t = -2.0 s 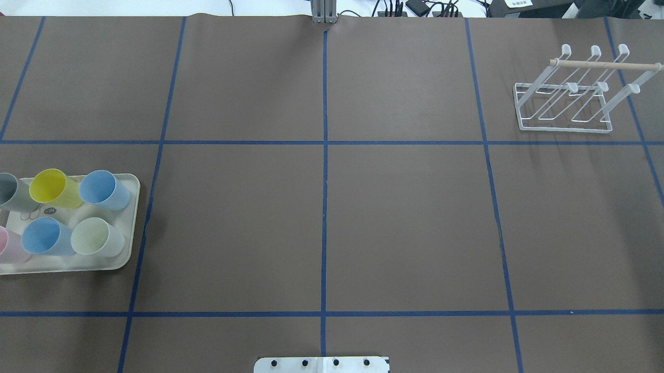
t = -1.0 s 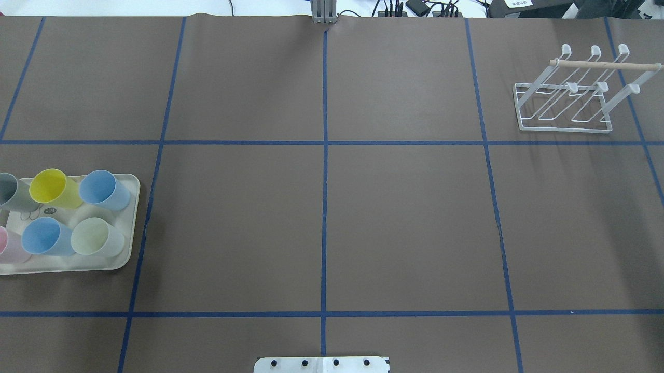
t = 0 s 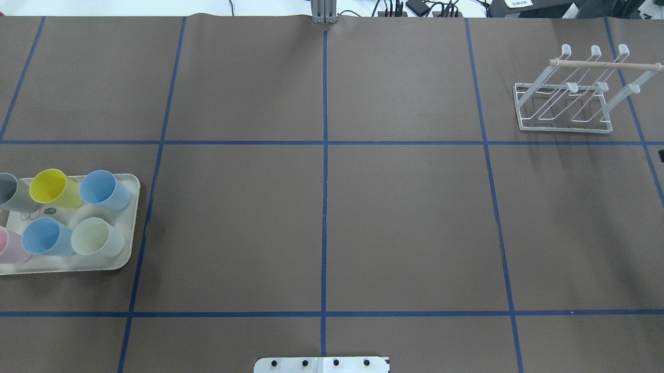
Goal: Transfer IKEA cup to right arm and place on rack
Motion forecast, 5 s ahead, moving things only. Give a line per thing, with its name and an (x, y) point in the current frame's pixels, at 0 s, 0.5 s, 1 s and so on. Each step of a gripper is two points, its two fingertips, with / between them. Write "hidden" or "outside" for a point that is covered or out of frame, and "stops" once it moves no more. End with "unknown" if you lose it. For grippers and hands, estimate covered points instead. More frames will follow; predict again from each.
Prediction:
grey cup: (16, 194) (16, 194) (16, 194) (16, 194) (16, 194) (14, 188) (9, 169) (7, 131) (33, 115) (83, 126) (161, 146)
robot's left gripper: outside outside outside outside outside/(0, 190) outside outside outside outside (69, 125)/(69, 125) (154, 139)/(155, 139)
robot's right gripper: outside (559, 174)/(586, 156) (533, 189)/(558, 171) (531, 191)/(555, 173) (530, 191)/(555, 173) (530, 191)/(555, 173) (516, 181)/(540, 162) (472, 163)/(494, 141) (398, 166)/(423, 140) (344, 205)/(363, 172) (315, 239)/(333, 197)

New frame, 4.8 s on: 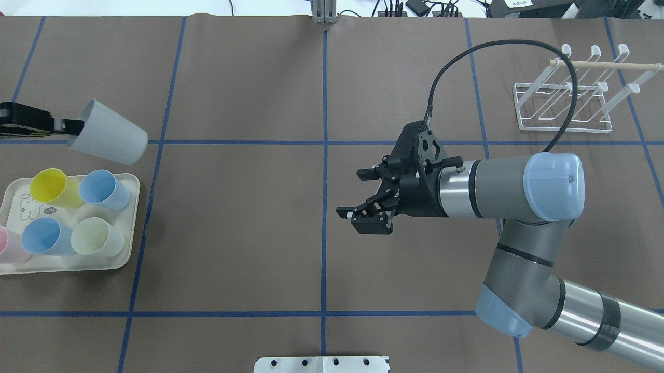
grey cup: (108, 133) (221, 161) (272, 190) (284, 204) (289, 205) (293, 206) (293, 207) (297, 207) (322, 189) (369, 153) (425, 112)
robot's left gripper: (118, 134)/(118, 134) (194, 155)/(195, 155) (251, 189)/(252, 189) (265, 206)/(266, 205) (269, 205)/(270, 205) (269, 205)/(270, 205) (270, 206)/(270, 205) (261, 204)/(275, 198) (206, 187)/(227, 181) (74, 165)/(97, 173) outside
robot's right gripper: (327, 227)/(344, 189) (304, 243)/(323, 200) (298, 242)/(317, 197) (294, 241)/(313, 195) (294, 241)/(312, 195) (293, 238)/(310, 197) (293, 236)/(307, 202) (295, 237)/(308, 204) (312, 224)/(327, 193) (360, 183)/(377, 158) (433, 131)/(449, 104)

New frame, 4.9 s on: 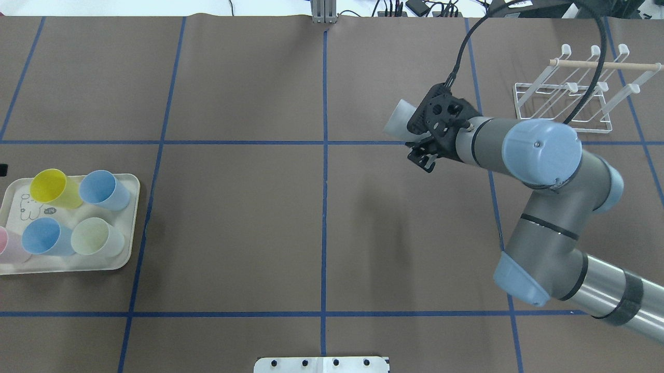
grey cup: (407, 122) (488, 76) hidden hidden hidden hidden hidden hidden hidden (588, 64) (588, 64)
robot's left gripper: outside/(2, 169) outside outside outside stops
robot's right gripper: (417, 141)/(433, 114) (515, 89)/(522, 55) (626, 26)/outside (646, 5)/outside (649, 17)/outside (639, 34)/(621, 10) (640, 42)/(621, 19) (637, 47)/(618, 24) (634, 50)/(615, 28) (631, 56)/(609, 30) (615, 51)/(593, 17)

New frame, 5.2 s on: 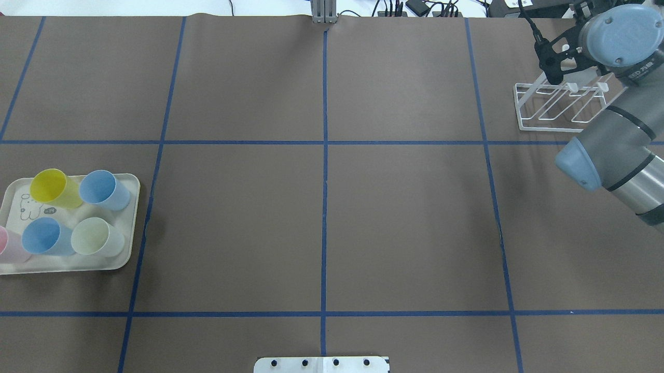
yellow cup: (56, 189) (56, 189) (56, 189) (56, 189) (56, 189) (56, 189) (56, 189) (57, 189) (60, 185) (70, 167) (83, 142)
robot's left gripper: outside outside outside outside/(21, 175) (14, 169)/(46, 179) (25, 171)/(46, 177) (36, 173)/(46, 175) (42, 176)/(50, 178) (46, 174)/(47, 174) (40, 151)/(41, 151) (59, 133)/(60, 133)
robot's right gripper: (597, 56)/(580, 18) (535, 83)/(538, 38) (459, 124)/(479, 85) (426, 151)/(449, 114) (424, 154)/(447, 117) (423, 154)/(446, 117) (423, 154)/(446, 116) (423, 153)/(446, 116) (419, 154)/(442, 117) (395, 173)/(417, 135) (343, 193)/(365, 154)

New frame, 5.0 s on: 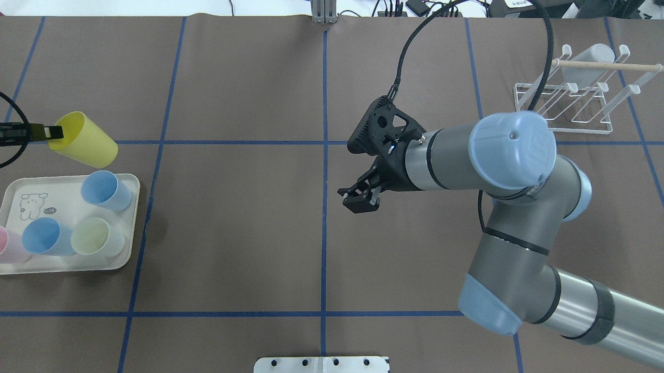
yellow cup: (84, 140) (182, 151) (217, 168) (264, 200) (276, 209) (278, 207) (277, 205) (278, 203) (307, 173) (348, 133) (415, 92)
robot's left gripper: (63, 132)/(63, 132) (157, 141)/(157, 141) (223, 177)/(224, 177) (247, 196)/(248, 196) (254, 202)/(255, 202) (255, 202)/(256, 202) (254, 203)/(257, 202) (238, 198)/(259, 192) (180, 170)/(215, 167) (72, 139)/(113, 150) outside/(34, 148)
robot's right gripper: (338, 196)/(361, 156) (288, 237)/(311, 194) (279, 241)/(301, 198) (274, 239)/(297, 195) (272, 238)/(294, 195) (271, 235)/(292, 196) (270, 230)/(288, 197) (271, 228)/(288, 196) (296, 201)/(314, 173) (344, 157)/(360, 130) (417, 111)/(429, 80)

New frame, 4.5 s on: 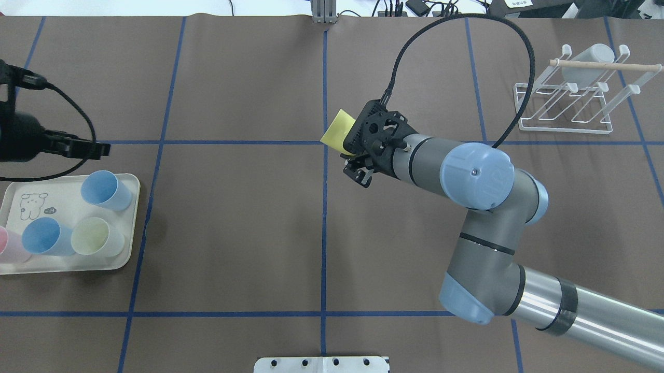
yellow cup: (345, 135) (413, 93) (481, 52) (536, 25) (575, 18) (577, 30) (574, 37) (572, 45) (567, 51) (563, 55) hidden
robot's left gripper: (76, 139)/(117, 150) outside/(35, 148) outside/(37, 157) outside/(37, 159) stops
robot's right gripper: (342, 159)/(358, 132) (414, 113)/(427, 82) (516, 55)/(518, 19) (585, 16)/outside (614, 13)/outside (612, 26)/(597, 0) (606, 33)/(591, 8) (607, 39)/(592, 15) (601, 46)/(586, 22) (596, 49)/(580, 26) (592, 52)/(575, 29)

